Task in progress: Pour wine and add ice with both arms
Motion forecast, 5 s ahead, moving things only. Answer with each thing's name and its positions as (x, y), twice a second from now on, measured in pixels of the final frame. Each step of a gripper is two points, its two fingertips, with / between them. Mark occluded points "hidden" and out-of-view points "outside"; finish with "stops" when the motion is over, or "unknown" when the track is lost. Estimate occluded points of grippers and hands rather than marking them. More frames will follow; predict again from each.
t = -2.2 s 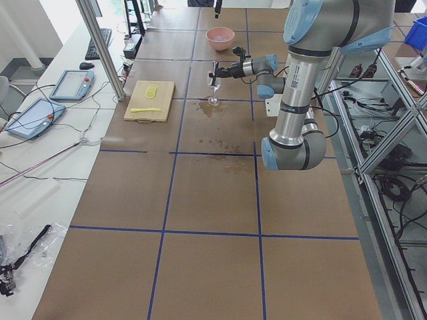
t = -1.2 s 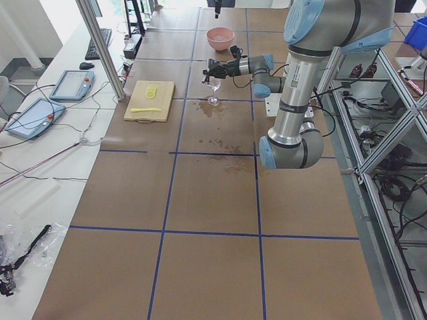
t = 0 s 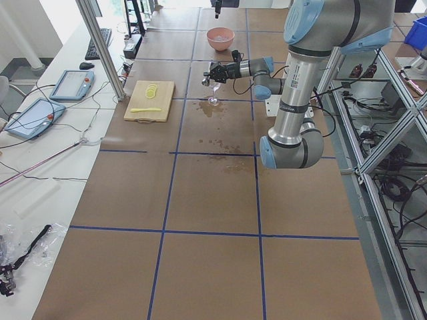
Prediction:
steel jigger: (209, 73) (208, 72) (208, 71) (208, 71) (208, 85) (207, 106) (207, 125) (207, 129) stops
robot's left gripper: (204, 76)/(205, 78) (203, 73)/(204, 76) (203, 72)/(204, 75) (203, 71)/(204, 74) (202, 79)/(203, 81) (201, 108)/(202, 109) (201, 126)/(203, 127) (201, 131)/(203, 130) stops
robot's right gripper: (217, 19)/(219, 15) (217, 19)/(219, 15) (217, 19)/(219, 15) (217, 19)/(219, 15) (217, 19)/(219, 15) (217, 19)/(218, 15) (216, 21)/(217, 17) (216, 27)/(217, 21) (217, 32)/(218, 27) (219, 37)/(220, 32) (219, 40)/(221, 34)

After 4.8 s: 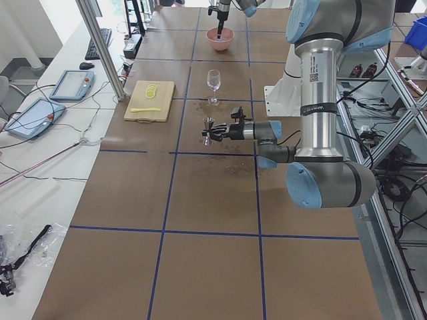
steel jigger: (208, 132) (208, 132) (208, 132) (208, 133) (209, 135) (210, 138) (212, 143) (213, 147) stops
robot's left gripper: (202, 134)/(203, 132) (202, 134)/(204, 132) (203, 134)/(204, 132) (203, 134)/(204, 132) (203, 134)/(204, 132) (204, 140)/(206, 137) (209, 145)/(210, 142) (211, 150)/(211, 146) (211, 153)/(212, 150) stops
robot's right gripper: (219, 39)/(220, 34) (220, 40)/(221, 36) (220, 41)/(221, 37) (221, 40)/(221, 38) (221, 39)/(221, 37) (219, 33)/(220, 32) (217, 27)/(217, 26) (213, 18)/(213, 18) (211, 16)/(211, 15) stops

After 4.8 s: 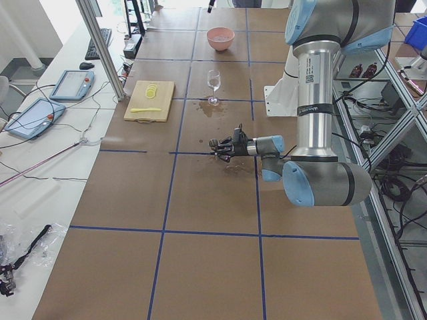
robot's left gripper: (211, 153)/(212, 149) (211, 155)/(213, 147) (213, 157)/(216, 143) (216, 158)/(219, 144) (223, 158)/(227, 144) (236, 160)/(240, 146) (242, 150)/(246, 136) (236, 141)/(239, 126) (232, 132)/(234, 118) (231, 131)/(233, 116) (229, 131)/(231, 116)
robot's right gripper: (209, 14)/(209, 14) (208, 13)/(208, 14) (207, 15)/(207, 16) (208, 19)/(208, 20) (205, 28)/(204, 29) (200, 42)/(200, 42) (199, 55)/(199, 55) (208, 65)/(208, 65) (213, 68)/(213, 67) stops

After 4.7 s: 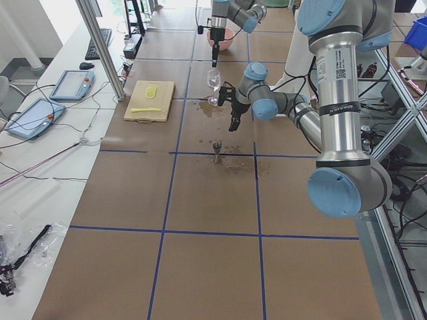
robot's left gripper: (230, 131)/(233, 116) (225, 132)/(228, 117) (202, 139)/(210, 124) (173, 162)/(184, 146) (164, 192)/(176, 173) (170, 207)/(181, 187) (178, 227)/(187, 204) (188, 238)/(193, 214) (185, 231)/(190, 207) stops
robot's right gripper: (213, 68)/(214, 67) (213, 65)/(214, 63) (210, 55)/(211, 52) (206, 41)/(206, 38) (207, 27)/(205, 21) (209, 9)/(206, 3) (210, 0)/outside outside stops

